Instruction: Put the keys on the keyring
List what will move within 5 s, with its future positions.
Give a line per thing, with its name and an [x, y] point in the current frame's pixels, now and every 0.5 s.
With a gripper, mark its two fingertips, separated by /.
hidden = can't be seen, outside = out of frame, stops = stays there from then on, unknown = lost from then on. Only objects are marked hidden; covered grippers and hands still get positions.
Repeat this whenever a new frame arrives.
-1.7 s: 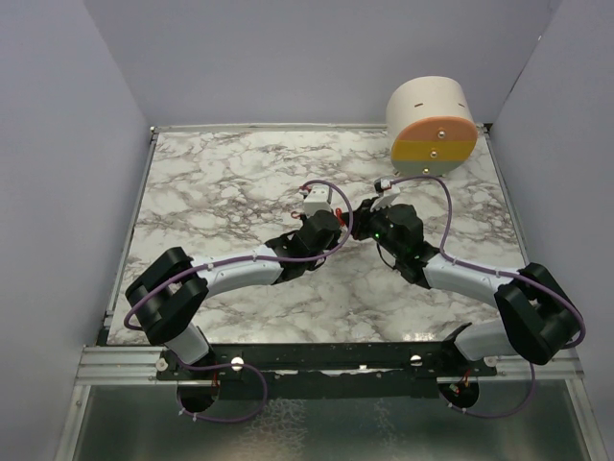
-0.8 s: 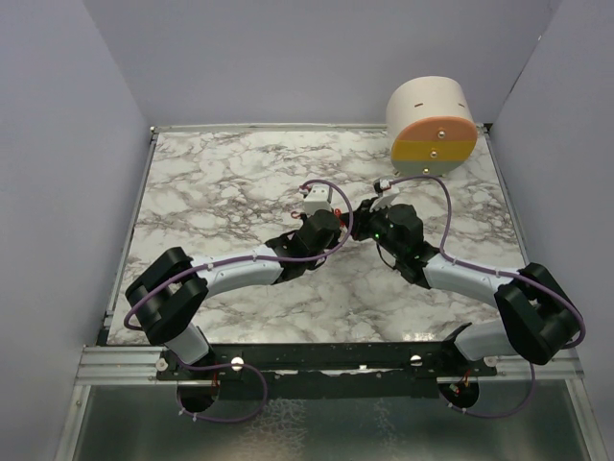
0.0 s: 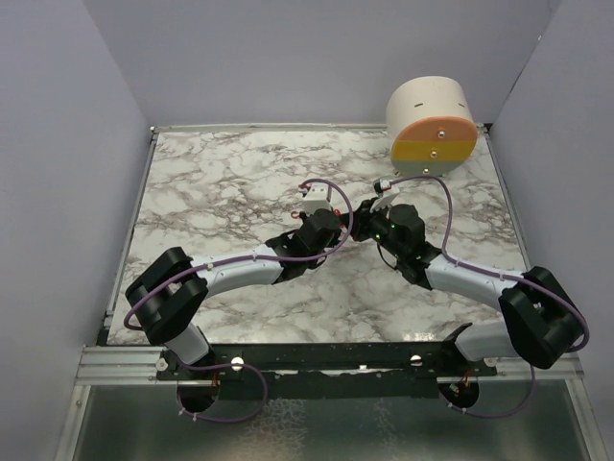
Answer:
red-tagged key: [338, 215] [338, 215] [337, 215] [337, 215] [343, 213] [355, 210] [367, 208] [373, 222] [377, 234] hidden hidden
orange carabiner keyring: [342, 224] [340, 224] [339, 224] [339, 225] [344, 224] [354, 222] [364, 220] [370, 228] [367, 230] hidden hidden
robot's left gripper: [334, 223]/[334, 223] [332, 219]/[332, 219] [329, 218]/[331, 218] [318, 217]/[326, 216] [310, 218]/[323, 216] [293, 219]/[325, 214] [282, 219]/[315, 213] [280, 219]/[313, 214] [280, 219]/[313, 214] [262, 220]/[294, 213] [259, 220]/[291, 213]
robot's right gripper: [339, 216]/[340, 215] [340, 216]/[340, 215] [340, 214]/[341, 214] [341, 213]/[342, 213] [342, 213]/[343, 213] [351, 210]/[352, 210] [368, 206]/[369, 206] [374, 211]/[379, 211] [357, 212]/[374, 209] [314, 227]/[330, 221] [315, 231]/[324, 227]

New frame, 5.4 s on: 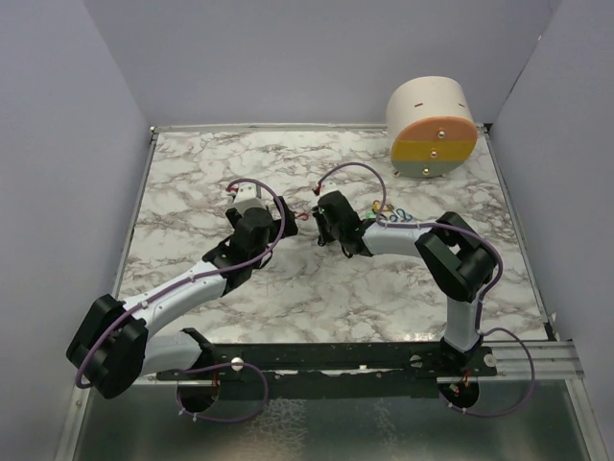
black-tagged key: [321, 238] [326, 236] [330, 227] [332, 225] [340, 220] [343, 218] stops
robot's left gripper: [260, 219]/[291, 213] [260, 220]/[292, 213] [264, 223]/[295, 217] [270, 222]/[300, 217] [281, 218]/[309, 215] [289, 224]/[317, 223] [293, 214]/[320, 211] [295, 209]/[321, 207] [302, 208]/[328, 207] [306, 206]/[332, 206] [293, 210]/[319, 209]
robot's right gripper: [320, 229]/[325, 227] [325, 227]/[326, 227] [327, 217]/[328, 217] [331, 218]/[332, 217] [342, 210]/[343, 209] stops

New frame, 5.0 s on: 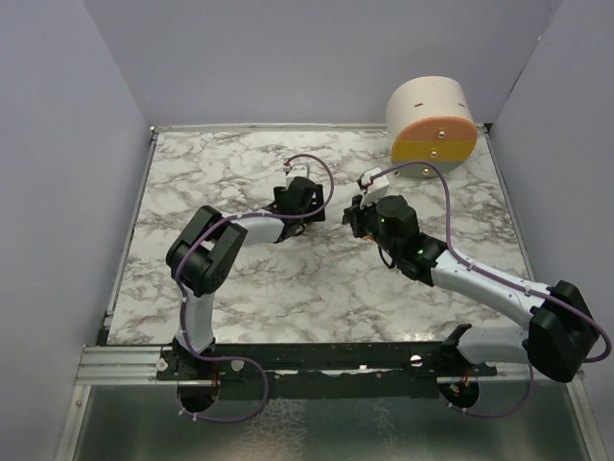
black-tagged key: [345, 218] [345, 218] [347, 218] [347, 218] [347, 217] [348, 217] [348, 217] [346, 219] [337, 225] [331, 228] [328, 229]
robot's left gripper: [293, 210]/[319, 209] [296, 218]/[319, 218] [296, 217]/[317, 218] [300, 215]/[316, 215] [307, 215]/[310, 215] [299, 221]/[302, 221] [300, 224]/[303, 225] [302, 228]/[305, 229] [308, 218]/[311, 219] [312, 216]/[315, 218] [316, 219]/[319, 221]
robot's right gripper: [345, 209]/[347, 209] [345, 209]/[347, 209] [346, 210]/[347, 209] [348, 208]/[349, 208] [348, 208]/[349, 208] [348, 208]/[349, 208] [348, 208]/[349, 207] [348, 211]/[349, 210] [336, 216]/[337, 216] [328, 222]/[329, 221] [325, 221]/[326, 221]

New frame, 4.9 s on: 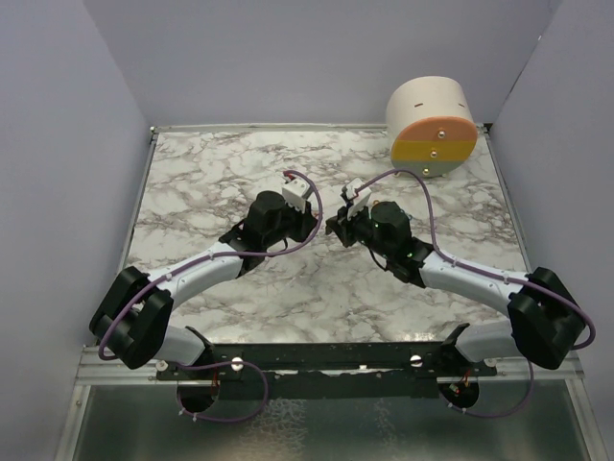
black-tagged key: [329, 229] [326, 231] [324, 231] [324, 230] [323, 230] [324, 230] [326, 230] [327, 230] [332, 230] [336, 225] [347, 218]
red carabiner keyring: [316, 218] [319, 220] [320, 220] [320, 221] [319, 220] [320, 220] [321, 222] [322, 224] [330, 225] [338, 220] [348, 215]
robot's left gripper: [315, 219]/[318, 220] [317, 219]/[320, 221] [318, 220]/[321, 222] [319, 222]/[321, 224] [318, 220]/[321, 222] [319, 221]/[321, 223] [319, 223]/[322, 225] [319, 224]/[322, 226] [310, 218]/[327, 228] [284, 211]/[314, 218] [272, 213]/[304, 216]
robot's right gripper: [326, 221]/[327, 220] [323, 224]/[324, 223] [323, 223]/[323, 222] [322, 222]/[323, 221] [322, 222]/[323, 222] [324, 222]/[325, 221] [328, 220]/[329, 219] [329, 220]/[330, 219] [331, 219]/[332, 218] [336, 215]/[337, 214] [353, 210]/[354, 210]

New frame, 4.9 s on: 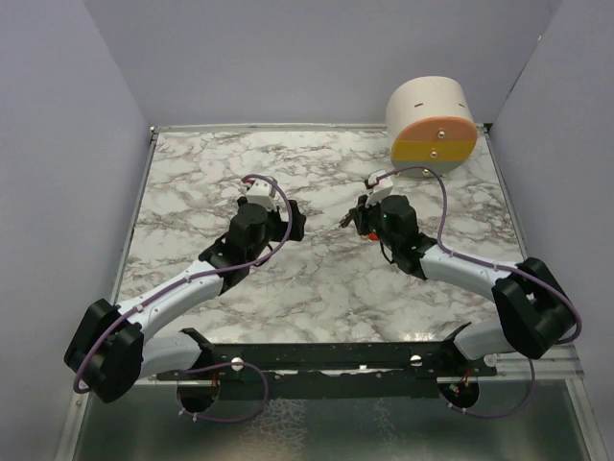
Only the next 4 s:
black-tagged key: [345, 221] [356, 202] [353, 204] [359, 205] stops
red carabiner keyring: [347, 217] [353, 201] [350, 200] [347, 195] stops
robot's left gripper: [272, 213]/[304, 216] [271, 214]/[303, 216] [270, 213]/[303, 216] [269, 214]/[302, 216] [258, 211]/[291, 208] [249, 210]/[282, 206] [246, 217]/[280, 212] [239, 226]/[272, 222] [242, 230]/[275, 225]
robot's right gripper: [351, 209]/[353, 209] [354, 193]/[355, 193] [353, 188]/[354, 188] [350, 193]/[366, 189] [372, 204]/[396, 197] [355, 255]/[366, 230] [318, 291]/[328, 261] [294, 315]/[311, 287] [299, 310]/[319, 281]

